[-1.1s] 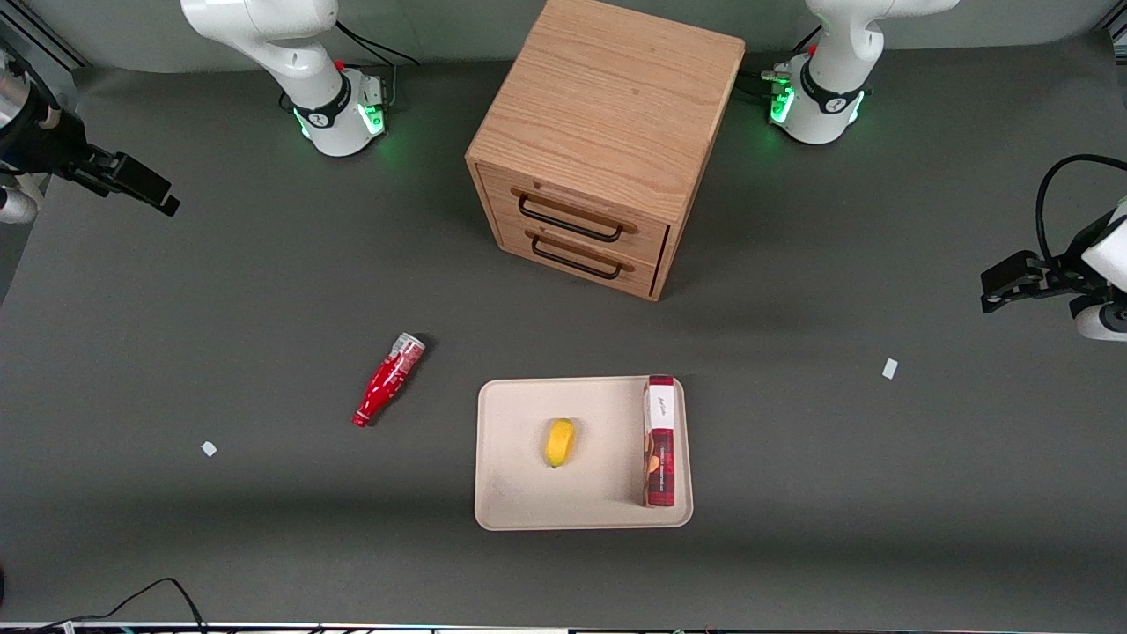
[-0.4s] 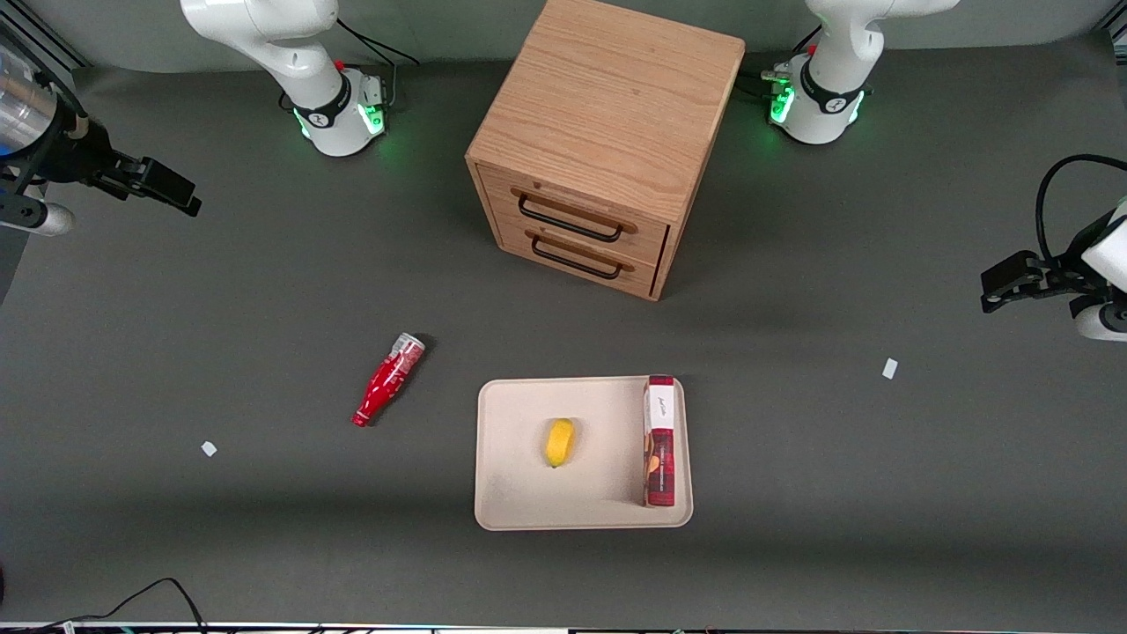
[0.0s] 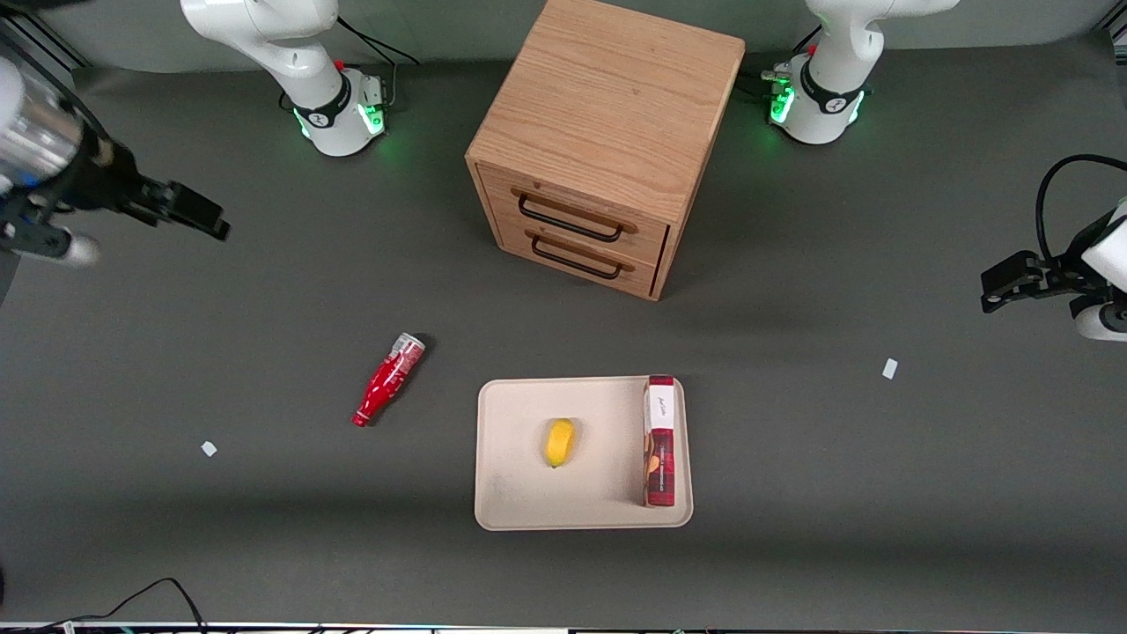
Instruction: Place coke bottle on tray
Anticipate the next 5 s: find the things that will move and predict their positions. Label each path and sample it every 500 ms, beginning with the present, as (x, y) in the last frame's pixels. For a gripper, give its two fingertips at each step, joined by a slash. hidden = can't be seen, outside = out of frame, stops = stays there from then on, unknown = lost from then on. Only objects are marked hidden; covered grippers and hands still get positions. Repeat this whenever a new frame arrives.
red coke bottle: (389, 379) (389, 379) (389, 379) (389, 379) (391, 380) (363, 388) (389, 418) (472, 452) (504, 452) (520, 460) (528, 463)
gripper: (160, 219)/(223, 232) (309, 328)/(357, 352) (363, 353)/(400, 379) (378, 363)/(411, 389) (388, 371)/(408, 385) (357, 381)/(382, 393) (385, 412)/(415, 418) (483, 447)/(506, 453) (491, 444)/(518, 452) (458, 442)/(503, 453) (330, 364)/(391, 378)

